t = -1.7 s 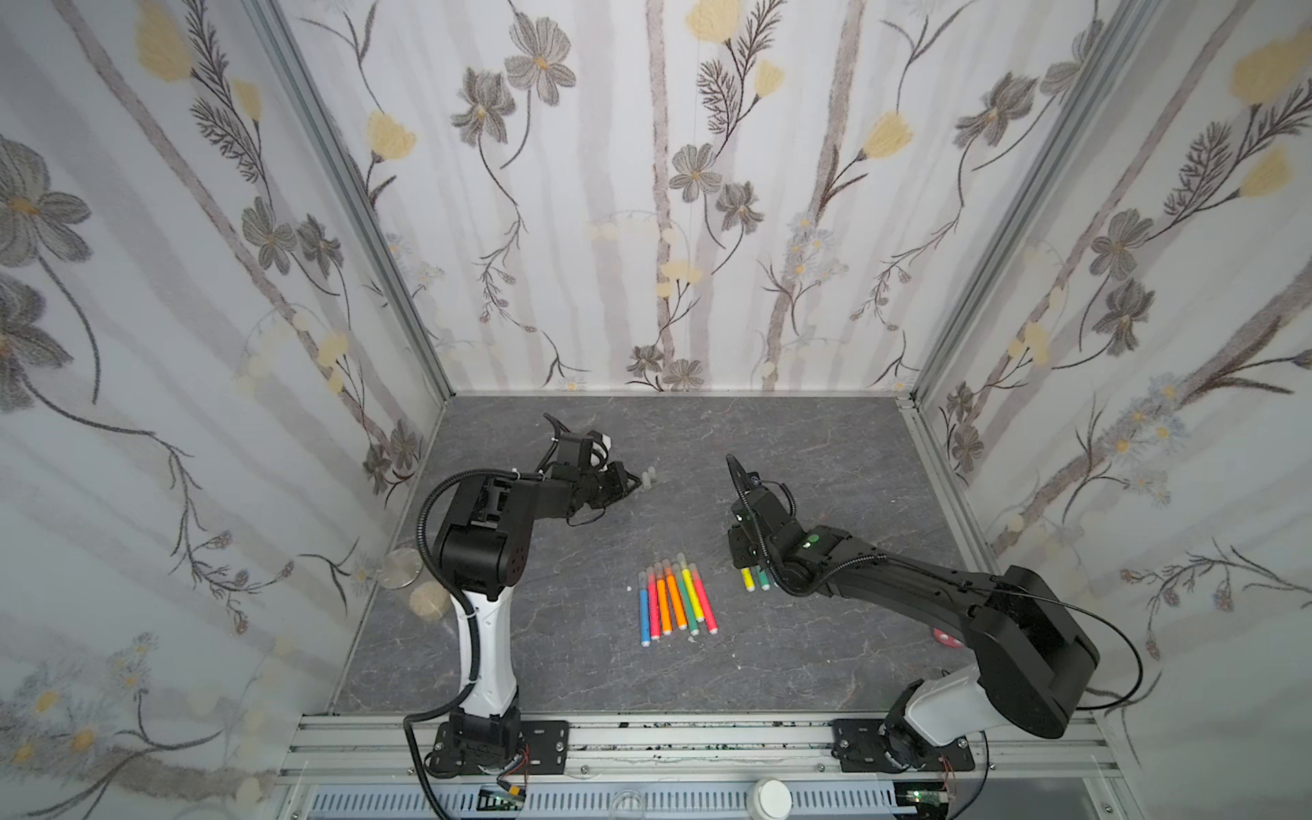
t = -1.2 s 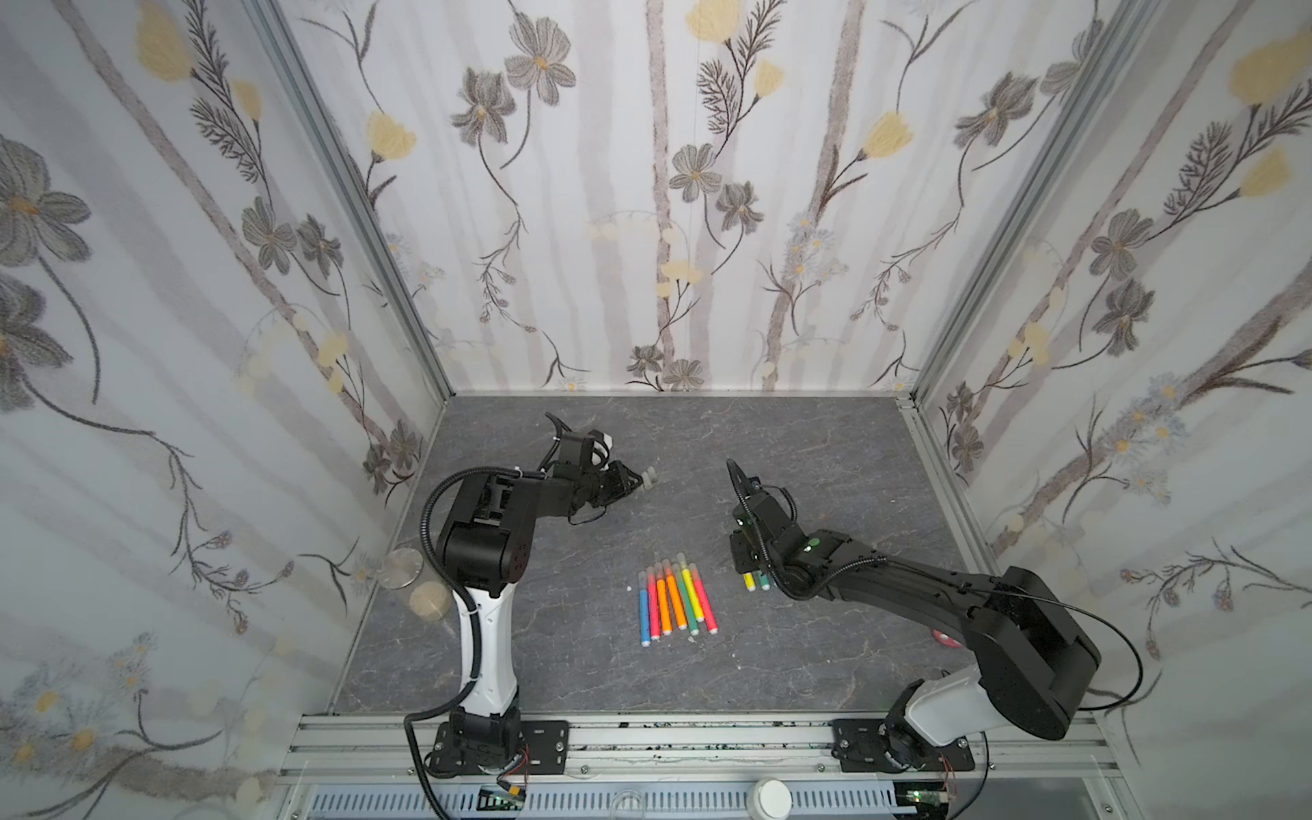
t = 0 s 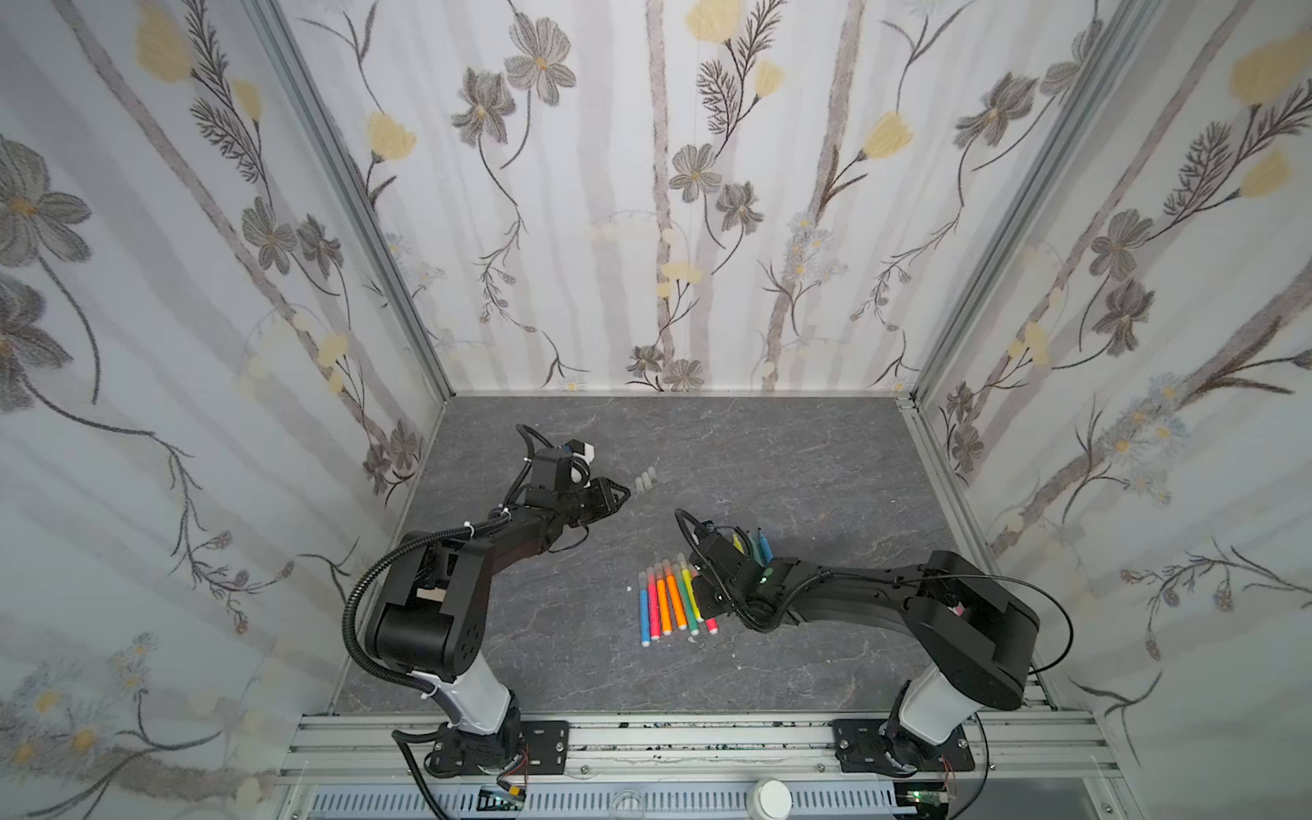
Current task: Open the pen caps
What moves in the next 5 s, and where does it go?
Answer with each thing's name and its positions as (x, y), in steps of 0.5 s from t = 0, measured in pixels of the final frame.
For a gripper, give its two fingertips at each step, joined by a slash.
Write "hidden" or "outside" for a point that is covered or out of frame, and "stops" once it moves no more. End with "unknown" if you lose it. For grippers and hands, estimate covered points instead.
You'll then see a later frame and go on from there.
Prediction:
pink highlighter: (703, 601) (712, 599) (713, 587) (709, 567) (705, 547) (705, 545) (705, 543) (707, 541) (707, 541) (710, 553) (713, 562)
translucent pen cap: hidden hidden hidden hidden (693, 519) (694, 515) (695, 510) (695, 508) (693, 506) (676, 490) (657, 479)
left gripper: (627, 488)/(629, 496) (627, 488)/(629, 496) (643, 492)/(645, 500) (670, 499)/(670, 507) (697, 506)/(695, 515) (699, 504)/(697, 512) (701, 502)/(699, 510) (701, 500)/(699, 506) (699, 498)/(697, 504) (681, 484)/(680, 491) (661, 475)/(661, 481)
right gripper: (699, 611)/(715, 609) (706, 608)/(720, 606) (707, 592)/(718, 589) (703, 566)/(713, 563) (699, 541)/(707, 537) (698, 540)/(707, 536) (697, 539)/(707, 535) (697, 533)/(707, 529) (695, 533)/(705, 529) (701, 550)/(711, 546) (707, 565)/(717, 561)

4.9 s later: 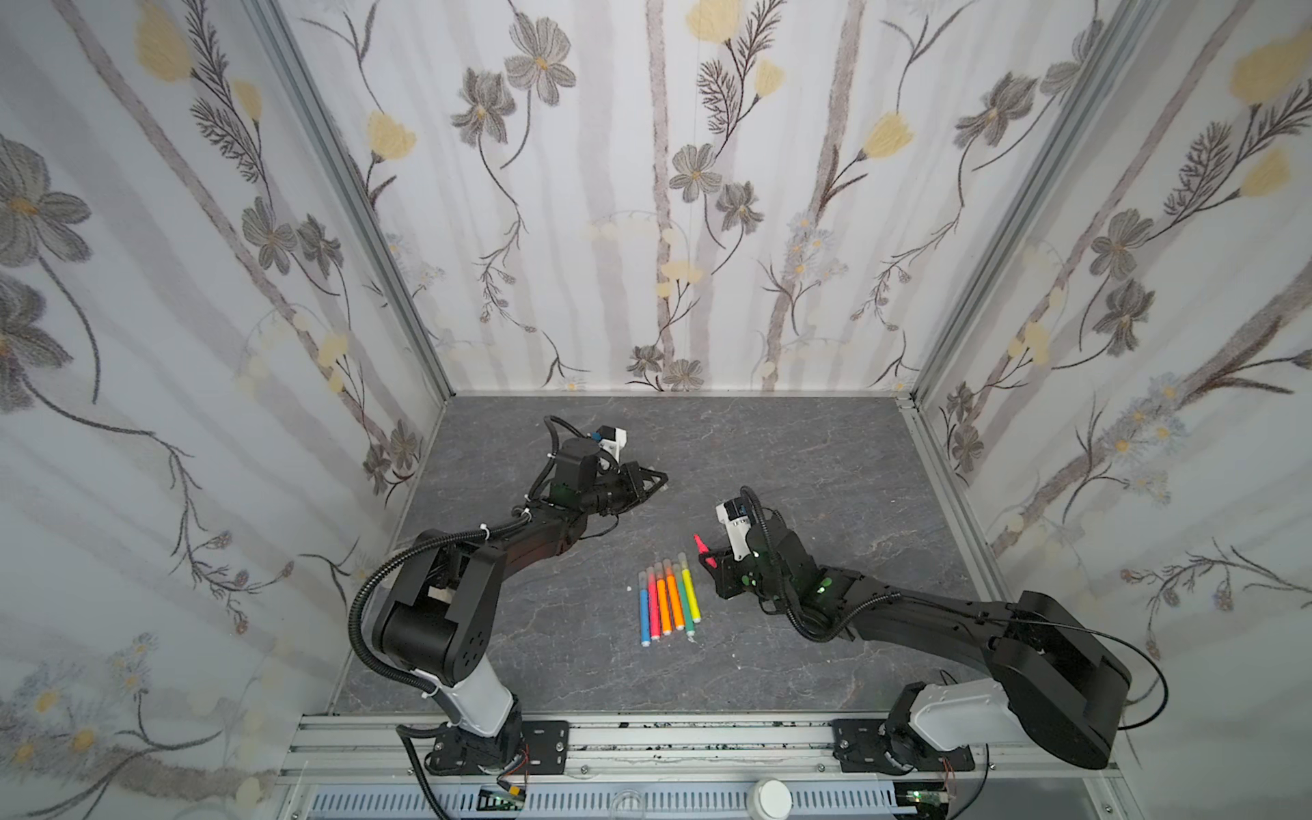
translucent pen cap: (662, 478) (635, 486) (613, 492) (613, 495) (617, 497) (625, 490) stops
left gripper: (666, 474)/(666, 480) (638, 482)/(638, 488) (615, 488)/(615, 494) (615, 491)/(615, 497) (618, 492)/(619, 499) (625, 486)/(627, 492) (636, 486)/(636, 492) (632, 470)/(634, 479) (617, 478)/(617, 486) (615, 483)/(615, 491) (627, 486)/(627, 494)
right gripper: (705, 564)/(715, 560) (713, 572)/(725, 568) (720, 578)/(732, 574) (722, 578)/(735, 574) (723, 574)/(738, 570) (722, 567)/(737, 565) (726, 574)/(740, 570) (710, 589)/(725, 585) (689, 603)/(703, 601) (687, 605)/(700, 603) (699, 594)/(711, 590)

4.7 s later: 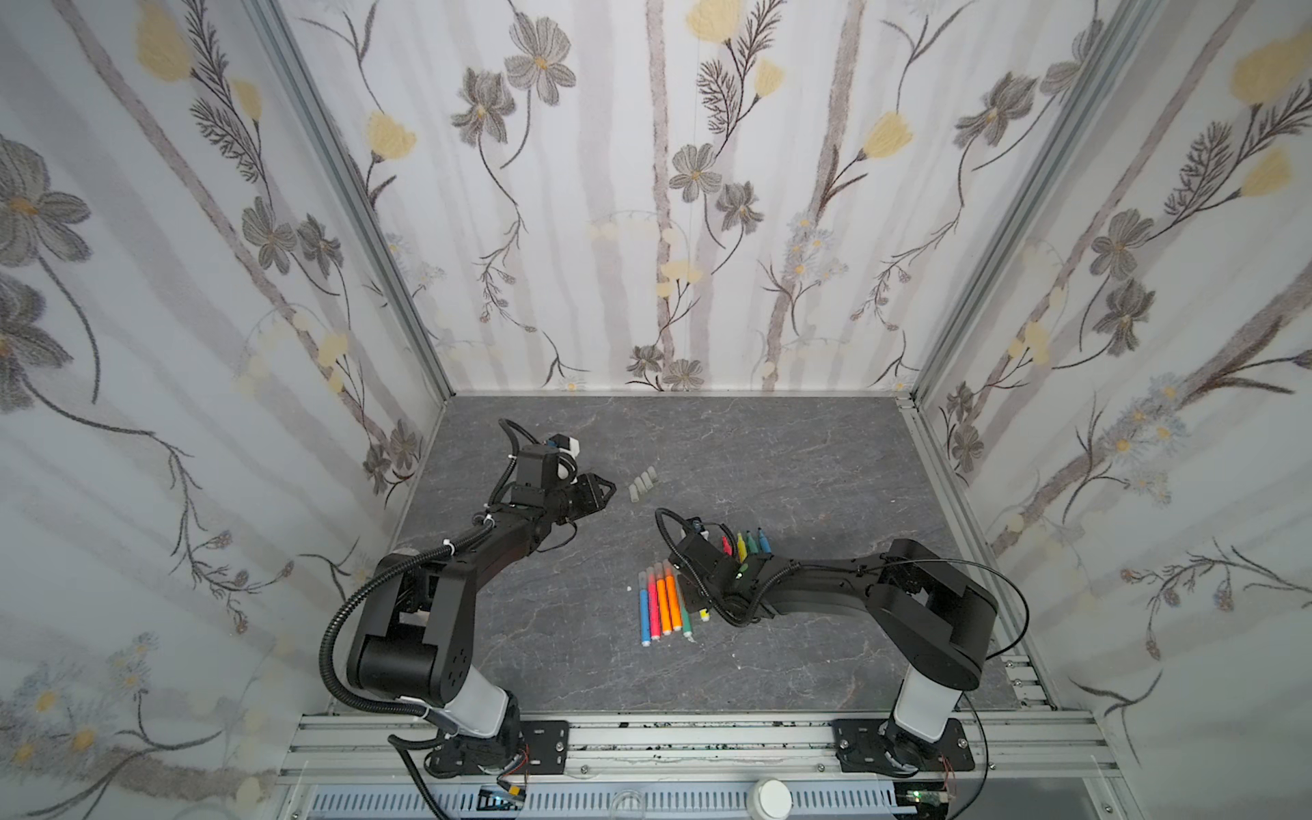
yellow highlighter: (695, 590) (709, 580) (705, 556) (702, 541) stops
translucent pen cap: hidden (697, 549) (693, 522) (691, 508) stops
left gripper: (615, 484)/(615, 492) (636, 488)/(636, 496) (673, 501)/(671, 509) (698, 507)/(696, 515) (699, 505)/(697, 513) (699, 501)/(697, 509) stops
right gripper: (689, 605)/(701, 603) (705, 586)/(718, 582) (700, 554)/(711, 550) (694, 535)/(705, 531) stops

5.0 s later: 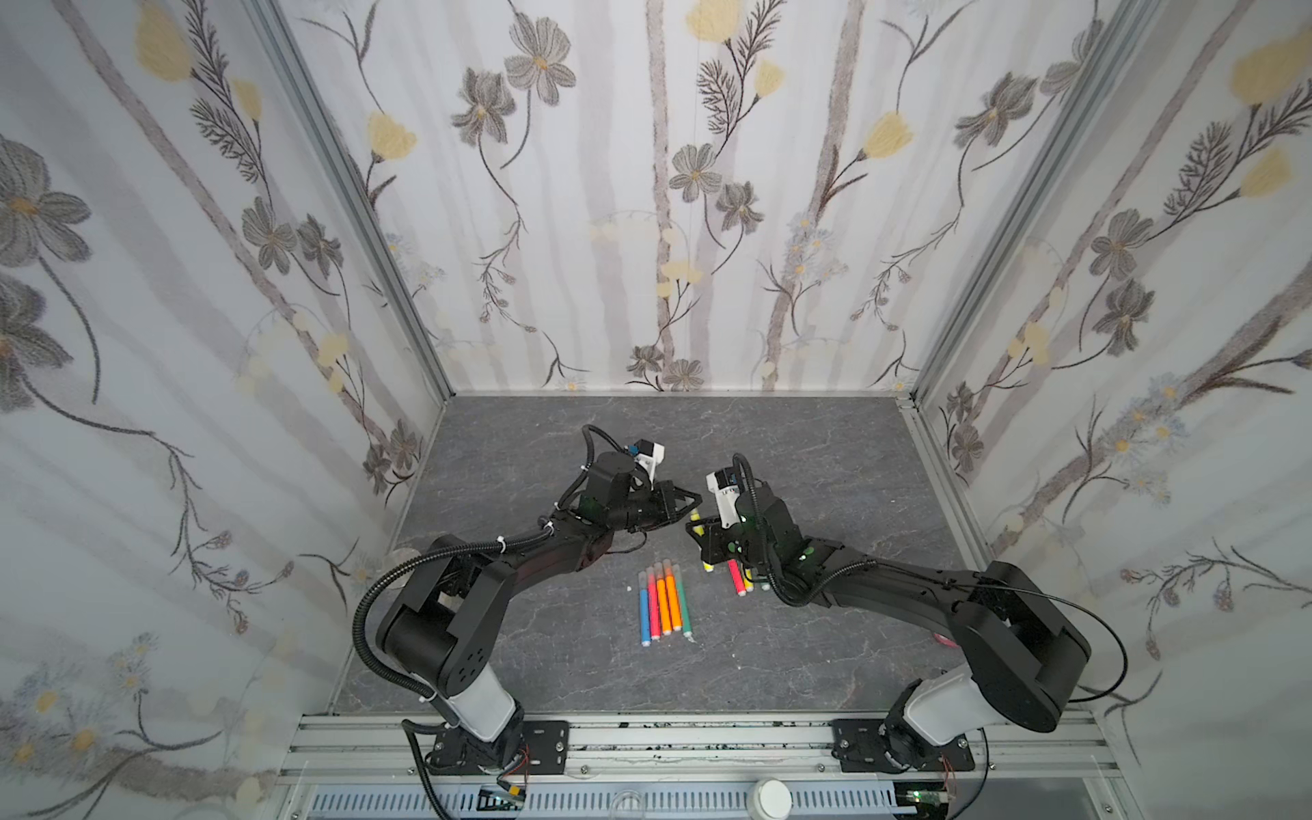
yellow highlighter: (701, 539) (709, 558) (712, 559) (715, 562) (718, 568) (720, 568) (720, 568) (720, 568) (720, 568) hidden (720, 568)
translucent pen cap: (693, 502) (679, 469) (640, 478) (609, 490) (607, 494) (609, 494) (619, 494) stops
left gripper: (701, 494)/(699, 500) (685, 465)/(683, 471) (644, 474)/(643, 480) (611, 486)/(611, 492) (609, 492)/(609, 498) (611, 492)/(611, 498) (620, 492)/(621, 498) (626, 491)/(628, 497) (627, 487)/(629, 495) (625, 480)/(625, 488) (617, 480)/(617, 488)
right gripper: (691, 531)/(701, 527) (699, 551)/(709, 547) (704, 559)/(716, 555) (709, 570)/(722, 566) (709, 578)/(722, 574) (709, 578)/(724, 576) (711, 573)/(725, 571) (710, 572)/(724, 570) (703, 583)/(718, 581) (693, 603)/(707, 599) (683, 613)/(697, 609)

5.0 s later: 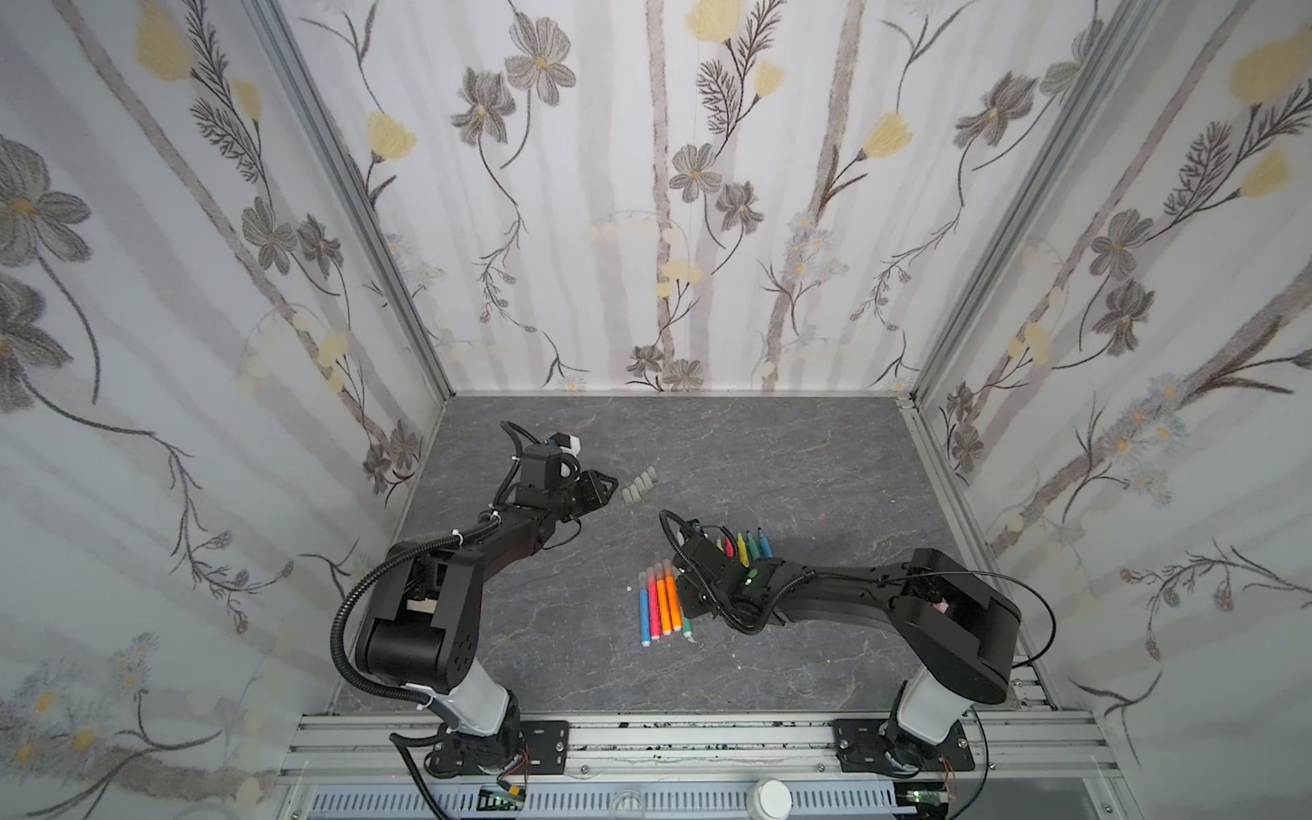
green highlighter: (683, 601) (683, 601) (686, 599) (695, 591) (701, 558) (697, 547) (694, 543) stops
translucent pen cap: (676, 570) hidden hidden (687, 553) (688, 527) (686, 515) (685, 510) (686, 506) (686, 501) (685, 498) (685, 490)
left gripper: (617, 480)/(617, 488) (615, 484)/(615, 492) (614, 482)/(614, 491) (628, 490)/(628, 498) (666, 504)/(666, 512) (686, 505)/(685, 513) (693, 503)/(691, 510) (694, 499)/(692, 505) (694, 493)/(692, 500) stops
right gripper: (683, 613)/(697, 609) (676, 615)/(691, 611) (681, 615)/(692, 611) (690, 601)/(701, 597) (693, 553)/(704, 549) (687, 538)/(698, 534) stops

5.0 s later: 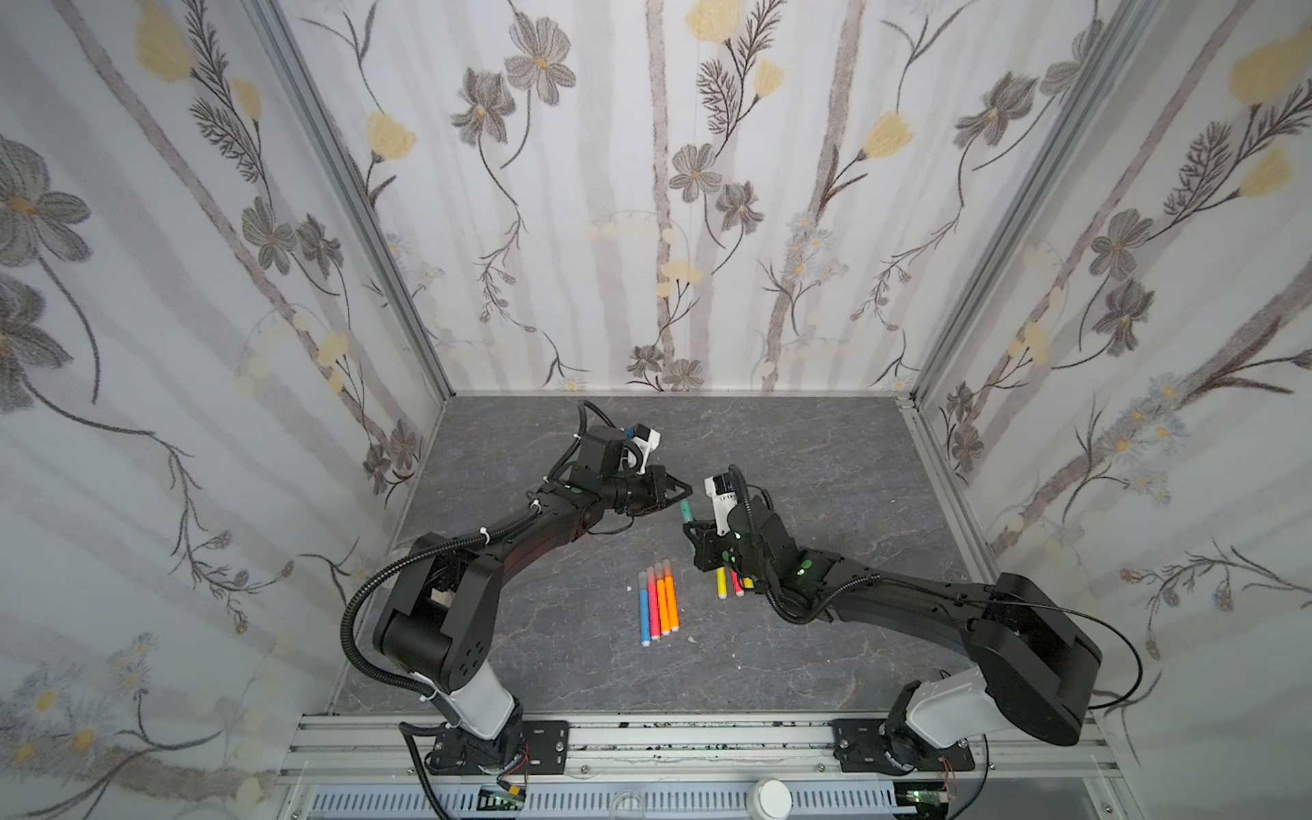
green highlighter: (695, 533) (701, 562) (705, 565) (709, 568) stops
translucent pen cap: (685, 490) (658, 463) (637, 478) (615, 492) (617, 499) stops
left gripper: (693, 486)/(691, 492) (662, 459)/(662, 465) (640, 474)/(640, 480) (617, 488)/(617, 494) (619, 496)/(619, 502) (621, 503)/(621, 509) (623, 499)/(624, 507) (619, 493)/(620, 501) (614, 487)/(614, 495) stops
right gripper: (689, 533)/(699, 529) (699, 574)/(709, 570) (701, 579)/(712, 575) (703, 584)/(715, 580) (703, 586)/(715, 582) (705, 580)/(719, 577) (712, 573)/(726, 571) (700, 585)/(715, 583) (684, 601)/(698, 599) (674, 608)/(689, 606) (666, 612)/(682, 610)

